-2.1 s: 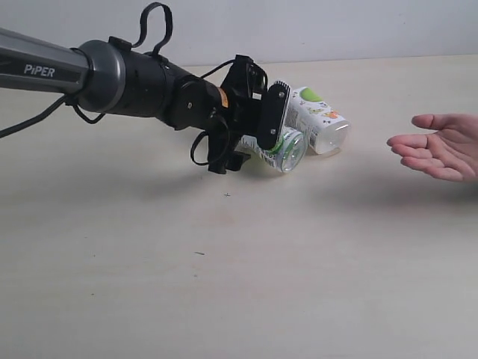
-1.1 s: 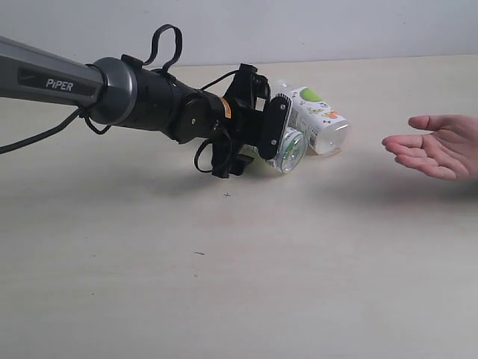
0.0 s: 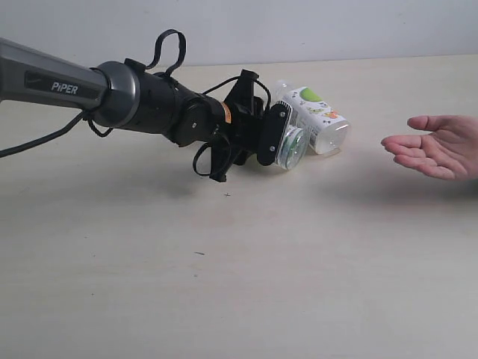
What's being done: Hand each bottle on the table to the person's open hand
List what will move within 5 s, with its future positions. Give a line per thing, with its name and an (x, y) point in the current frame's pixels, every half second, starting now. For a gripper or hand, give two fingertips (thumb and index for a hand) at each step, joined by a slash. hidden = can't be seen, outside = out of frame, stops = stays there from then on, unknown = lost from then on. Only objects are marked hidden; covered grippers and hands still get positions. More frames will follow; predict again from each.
round clear bottle with green and white label: (255, 135) (218, 127) (246, 130) (291, 135) (380, 88) (451, 91) (445, 109) (441, 123) (441, 126) (446, 127) (454, 99)
person's hand: (408, 122)/(382, 142) (406, 123)/(379, 144) (406, 123)/(379, 144) (406, 123)/(379, 143) (403, 125)/(378, 144) (405, 124)/(379, 144) (409, 122)/(381, 138) (413, 119)/(384, 132) (417, 118)/(386, 130) (409, 119)/(387, 130) (447, 95)/(415, 113)
robot's left gripper: (279, 122)/(266, 155) (247, 113)/(233, 150) (247, 90)/(258, 136) (293, 108)/(338, 132) (374, 57)/(439, 42) (439, 76)/outside (420, 117)/(460, 89) (423, 124)/(458, 95) (423, 124)/(458, 95) (417, 130)/(464, 95) (406, 129)/(454, 94)

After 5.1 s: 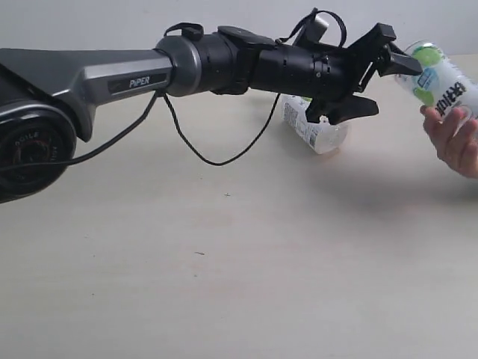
person's hand: (457, 88)/(422, 109) outside outside outside outside outside outside outside (428, 113)/(419, 136) (411, 113)/(396, 138) (410, 117)/(392, 145)
robot's left gripper: (398, 118)/(445, 82) (401, 89)/(401, 89) (317, 73)/(317, 73) (194, 45)/(194, 45) (82, 32)/(82, 32) (59, 122)/(60, 122) stops
robot's right gripper: outside outside outside outside outside outside outside outside outside outside (451, 9)/(451, 9)

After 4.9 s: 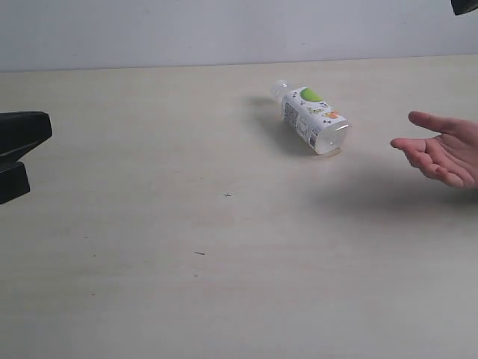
square clear bottle with fruit label: (312, 118) (312, 118) (312, 118) (312, 118) (312, 118) (313, 117) (322, 79) (339, 26) (378, 7) (444, 19) (445, 98)
person's hand: (409, 115)/(391, 143) (412, 123)/(395, 153) (394, 137)/(369, 179) (389, 137)/(364, 174) (387, 138)/(362, 172) (387, 138)/(363, 172) (386, 137)/(360, 172) (385, 136)/(356, 172) stops
robot's right gripper: (456, 11)/(457, 11) (352, 71)/(360, 68) (296, 117)/(341, 97) (292, 124)/(334, 104) (292, 129)/(332, 110) (300, 128)/(327, 118) (305, 82)/(337, 72) (317, 25)/(355, 17) outside outside (436, 136)/outside

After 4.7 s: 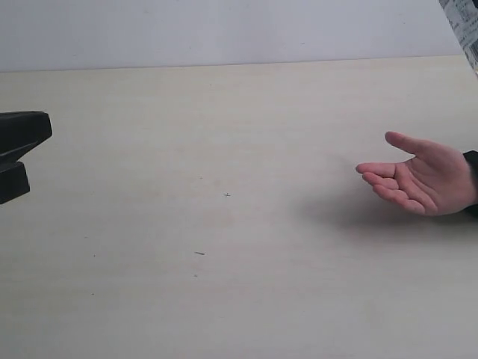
square clear bottle with fruit label: (471, 24) (427, 148) (411, 168) (415, 171) (415, 165) hidden hidden hidden hidden hidden hidden
person's hand: (386, 135)/(356, 168) (387, 135)/(354, 168) (385, 135)/(351, 163) (387, 135)/(353, 161) (389, 132)/(353, 155) outside outside outside outside outside outside
robot's right gripper: outside (407, 159)/(454, 143) (387, 179)/(429, 165) (384, 181)/(436, 164) (380, 174)/(445, 154) (367, 104)/(369, 104) (405, 86)/(405, 86) (405, 86)/(405, 86) (454, 75)/(455, 75) outside outside

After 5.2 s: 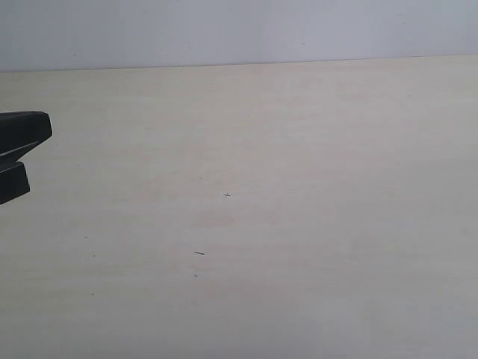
robot's left gripper: (59, 122)/(60, 122) (59, 122)/(60, 122) (59, 122)/(60, 122) (59, 122)/(60, 122) outside outside outside outside outside outside outside

